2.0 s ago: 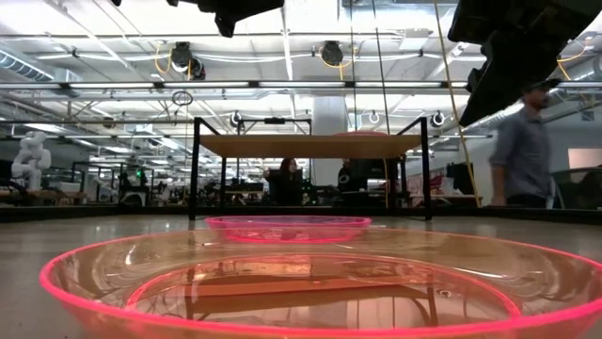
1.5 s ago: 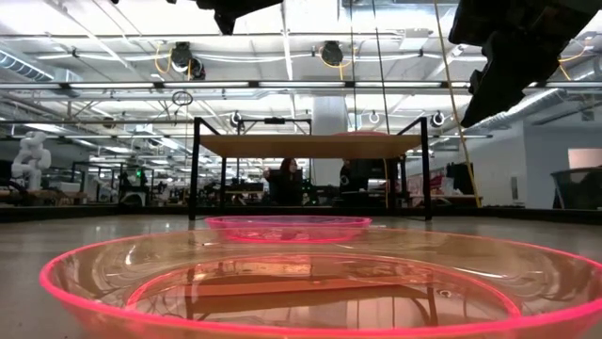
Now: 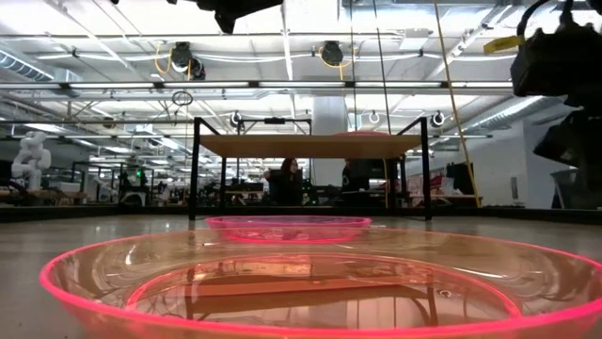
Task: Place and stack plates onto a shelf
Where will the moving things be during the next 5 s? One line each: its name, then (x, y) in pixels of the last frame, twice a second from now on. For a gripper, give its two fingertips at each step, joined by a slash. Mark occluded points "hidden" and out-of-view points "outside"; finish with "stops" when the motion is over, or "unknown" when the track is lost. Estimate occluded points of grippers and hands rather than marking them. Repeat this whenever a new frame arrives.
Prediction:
translucent green plate: hidden hidden hidden hidden hidden hidden hidden (446, 102) (348, 41) (312, 51) (308, 69)
robot's left gripper: outside (282, 2)/outside (282, 2)/outside (282, 2)/outside (282, 3)/outside (282, 4)/outside (282, 3)/outside outside outside outside (254, 1)/outside
robot's right gripper: outside/(595, 193) outside outside outside outside outside (592, 168)/(592, 168) (442, 94)/(442, 94) (375, 56)/(375, 56) (339, 61)/(339, 61) (322, 87)/(322, 87)

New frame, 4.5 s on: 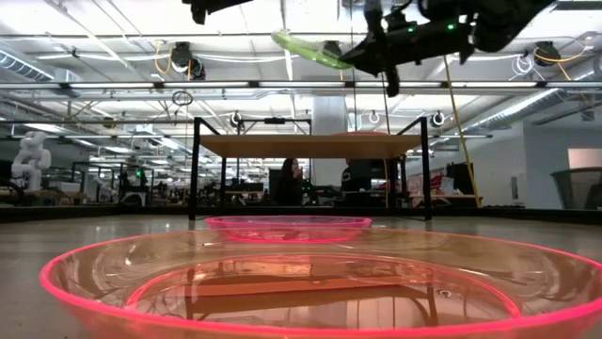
translucent green plate: (312, 51) (308, 69) (303, 88) (292, 107) (275, 124) (274, 128) (273, 132) stops
robot's left gripper: outside (254, 1)/outside (250, 14)/(253, 7) (250, 14)/(253, 8) (250, 15)/(253, 8) (250, 15)/(253, 8) (250, 15)/(253, 8) (249, 21)/(252, 15) (250, 21)/(251, 15) (254, 14)/(254, 7) (268, 51)/(263, 45)
robot's right gripper: (339, 61)/(339, 61) (322, 87)/(322, 87) (327, 94)/(327, 94) (309, 102)/(309, 102) (299, 123)/(299, 123) (299, 124)/(299, 124) (300, 121)/(301, 123) (302, 86)/(304, 89) (318, 28)/(320, 32) (352, 19)/(352, 23) (359, 16)/(359, 21)

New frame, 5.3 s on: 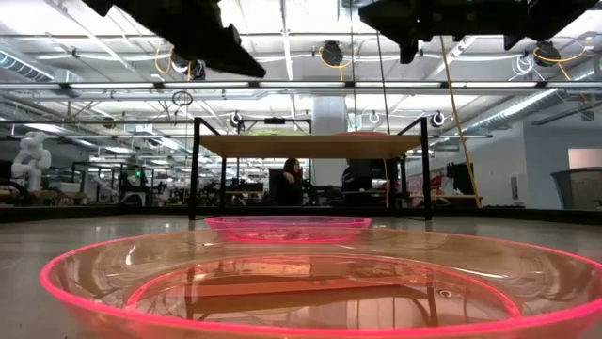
robot's left gripper: (263, 73)/(257, 68) (233, 115)/(218, 114) (208, 150)/(189, 156) (217, 180)/(198, 189) (217, 183)/(198, 193) (221, 177)/(200, 184) (227, 171)/(207, 178) (218, 172)/(197, 178) (218, 169)/(197, 175) (217, 188)/(195, 197) (224, 222)/(202, 238)

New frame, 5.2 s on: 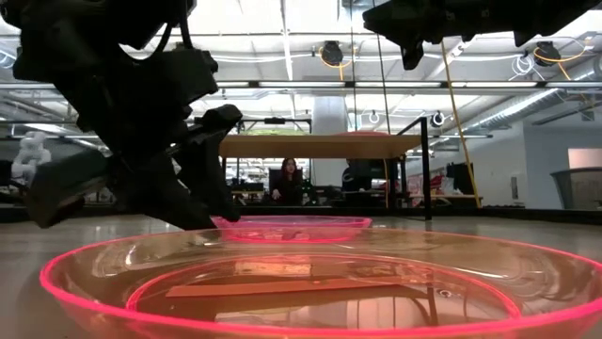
translucent pink plate: (290, 228) (296, 224) (284, 202) (270, 114) (272, 101) (276, 108) (277, 122) (277, 126) (274, 127) (271, 132) (272, 132)
robot's left gripper: (235, 221)/(216, 237) (236, 225)/(227, 233) (239, 200)/(239, 201) (232, 104)/(232, 104) (247, 101)/(247, 101) (257, 106)/(257, 106) (265, 125)/(265, 125) (263, 128)/(263, 129) (261, 126)/(261, 126) stops

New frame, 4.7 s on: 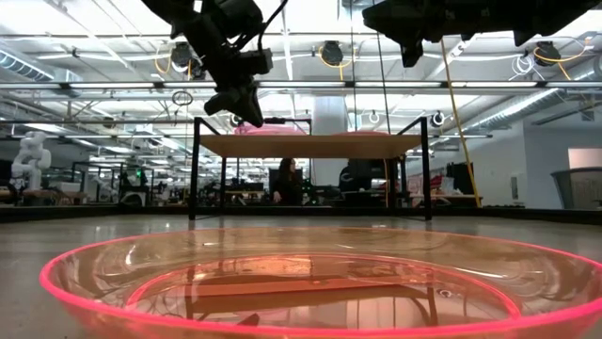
robot's left gripper: (262, 124)/(260, 127) (266, 121)/(264, 124) (263, 90)/(261, 94) (273, 104)/(273, 108) (276, 135)/(276, 140) (276, 112)/(276, 117) (269, 40)/(267, 40) (240, 21)/(230, 19) (226, 3)/outside outside outside
robot's right gripper: (364, 14)/(362, 20) (364, 14)/(362, 20) (364, 14)/(362, 20) (364, 14)/(362, 20) (364, 14)/(362, 20) (364, 14)/(362, 20) (364, 15)/(363, 21) (365, 11)/(364, 18) (371, 28)/(368, 35) (366, 76)/(363, 83) (347, 115)/(344, 121)

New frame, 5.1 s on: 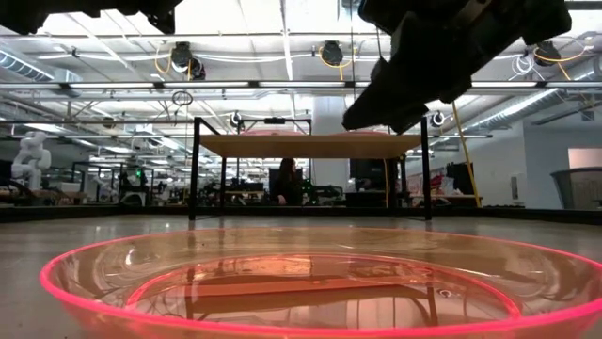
translucent orange plate: (325, 286) (325, 286) (325, 286) (325, 286) (325, 286) (325, 286) (407, 154) (362, 280) stops
robot's right gripper: (347, 120)/(344, 126) (379, 138)/(374, 146) (404, 130)/(398, 139) (414, 141)/(408, 150) (407, 117)/(401, 130) (423, 187)/(416, 197) (425, 224)/(415, 242) (382, 121)/(374, 149) (390, 134)/(386, 156) (404, 173)/(400, 193) (444, 166)/(439, 194)

